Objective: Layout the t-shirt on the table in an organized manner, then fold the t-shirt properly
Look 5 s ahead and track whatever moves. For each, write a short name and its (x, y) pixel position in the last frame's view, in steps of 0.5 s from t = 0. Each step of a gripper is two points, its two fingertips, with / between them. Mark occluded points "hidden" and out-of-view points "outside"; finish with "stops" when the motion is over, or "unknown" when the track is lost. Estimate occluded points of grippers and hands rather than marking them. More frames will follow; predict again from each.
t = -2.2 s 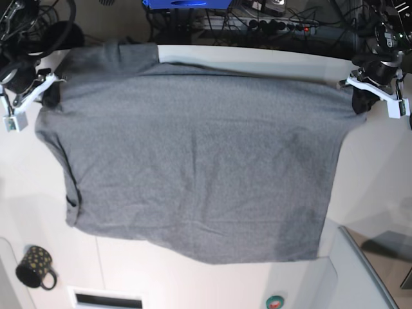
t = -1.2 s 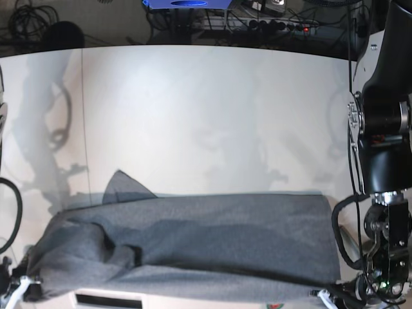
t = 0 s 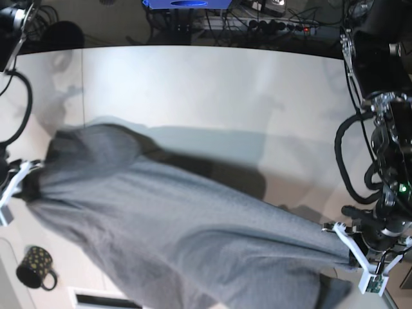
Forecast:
grey t-shirt: (179, 224) (196, 181) (196, 174) (196, 171) (197, 169) (197, 169) (197, 169) (197, 169) (195, 168) (184, 167) (182, 166)
robot's left gripper: (355, 266)/(354, 265) (357, 162)/(356, 162) (342, 124)/(340, 124) (336, 99)/(335, 99) (349, 98)/(333, 99) (382, 102)/(368, 106) (351, 135)/(351, 135) (327, 129)/(327, 129) (335, 133)/(335, 133) (338, 135)/(338, 135) (356, 132)/(355, 132)
robot's right gripper: (28, 206)/(27, 206) (60, 137)/(60, 137) (68, 129)/(68, 129) (71, 123)/(70, 123) (69, 127)/(47, 128) (77, 179)/(55, 182) (105, 199)/(103, 199) (98, 195)/(97, 194) (69, 186)/(68, 185) (47, 201)/(46, 200) (53, 130)/(36, 122)

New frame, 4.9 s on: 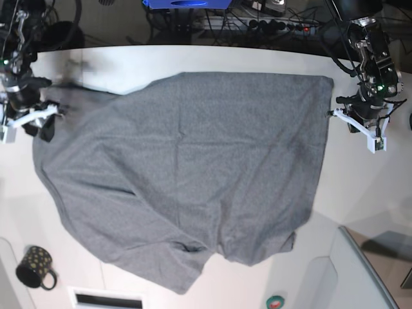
robot's left gripper: (353, 128)/(353, 128) (354, 131)/(354, 131) (350, 124)/(350, 124) (350, 121)/(350, 122) (350, 122)/(350, 122) (350, 124)/(349, 124) (351, 121)/(349, 122) (329, 126)/(327, 126) (321, 123)/(319, 123) (321, 121)/(319, 121) (334, 121)/(309, 117)
robot's right gripper: (45, 147)/(33, 142) (60, 106)/(40, 95) (61, 105)/(58, 103) (67, 147)/(66, 146) (95, 166)/(77, 160) (77, 121)/(60, 112) (73, 110)/(72, 109) (61, 78)/(60, 78) (63, 51)/(62, 51) (73, 43)/(70, 41) (52, 121)/(39, 116)

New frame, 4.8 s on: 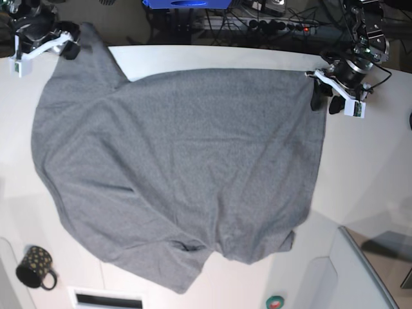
grey t-shirt: (176, 160) (176, 160) (170, 170) (167, 174) (167, 174) (170, 172) (173, 170) (175, 167) (175, 167) (176, 166) (178, 163)
robot's left gripper: (331, 113)/(314, 110) (304, 137)/(304, 137) (299, 152)/(299, 152) (300, 174)/(300, 174) (350, 112)/(326, 118) (316, 124)/(302, 128) (317, 114)/(316, 114) (318, 119)/(317, 119) (318, 118)/(317, 118) (319, 111)/(318, 111) (321, 103)/(319, 103)
robot's right gripper: (68, 63)/(54, 57) (44, 150)/(44, 150) (36, 154)/(35, 154) (39, 169)/(37, 169) (69, 114)/(50, 113) (76, 88)/(58, 86) (69, 78)/(47, 74) (77, 69)/(58, 64) (102, 64)/(84, 63) (84, 59)/(82, 59) (84, 70)/(84, 71)

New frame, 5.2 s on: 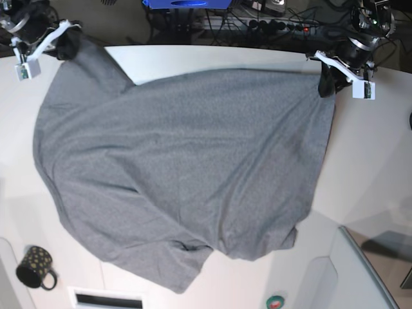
grey t-shirt: (179, 160) (185, 157) (190, 153) (190, 171) (189, 176) (188, 180) (189, 183) (191, 185) stops
robot's left gripper: (326, 95)/(325, 95) (341, 86)/(340, 86) (342, 98)/(341, 98) (339, 149)/(338, 149) (334, 149)/(333, 150) (344, 170)/(343, 171) (349, 180)/(348, 180) (342, 181)/(341, 182) (336, 181)/(336, 182) (366, 164)/(339, 185) (355, 120)/(347, 129)
robot's right gripper: (70, 62)/(69, 62) (70, 40)/(70, 40) (71, 91)/(70, 91) (73, 144)/(73, 144) (83, 170)/(82, 170) (100, 203)/(100, 203) (115, 206)/(115, 206) (119, 218)/(119, 218) (124, 218)/(117, 220) (101, 194)/(76, 201) (90, 159)/(65, 163)

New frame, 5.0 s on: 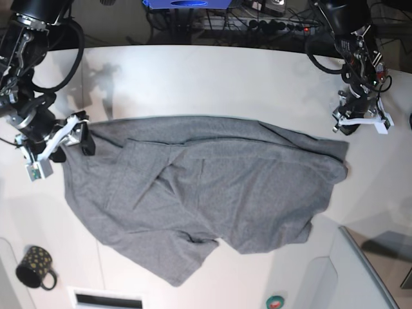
grey t-shirt: (192, 185) (192, 185) (192, 185) (192, 185) (192, 185) (192, 185) (197, 183) (200, 182) stops
robot's left gripper: (355, 122)/(346, 132) (358, 131)/(346, 150) (346, 144)/(332, 163) (351, 136)/(343, 149) (343, 147)/(334, 160) (338, 148)/(337, 149) (343, 141)/(342, 142) (347, 139)/(347, 140) (348, 139)/(347, 140) (348, 139)/(347, 140) (354, 140)/(353, 141)
robot's right gripper: (90, 158)/(65, 163) (90, 154)/(65, 159) (78, 155)/(53, 158) (79, 155)/(54, 158) (79, 155)/(55, 159) (60, 153)/(36, 151) (52, 151)/(31, 151) (76, 155)/(56, 157) (72, 155)/(60, 156) (80, 148)/(68, 149) (76, 152)/(73, 152)

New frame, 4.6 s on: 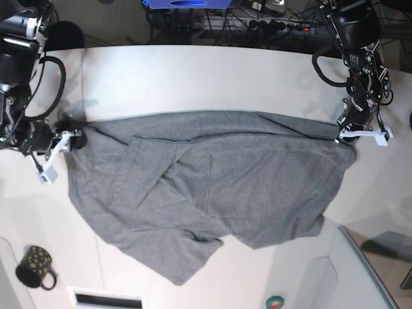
grey t-shirt: (200, 182) (203, 182) (205, 181) (206, 181) (206, 181) (206, 181) (207, 179) stops
robot's left gripper: (348, 139)/(347, 140) (354, 140)/(353, 141) (360, 140)/(359, 141) (360, 140)/(359, 141) (360, 138)/(359, 139) (359, 137)/(359, 138) (359, 137)/(358, 138) (359, 135)/(359, 135) stops
robot's right gripper: (82, 148)/(71, 149) (75, 153)/(74, 153) (75, 154)/(74, 154) (84, 151)/(68, 154) (73, 150)/(57, 152) (35, 175)/(18, 170) (68, 141)/(52, 126) (75, 127)/(70, 107) (82, 134)/(79, 114) (75, 144)/(74, 123) (84, 149)/(82, 128)

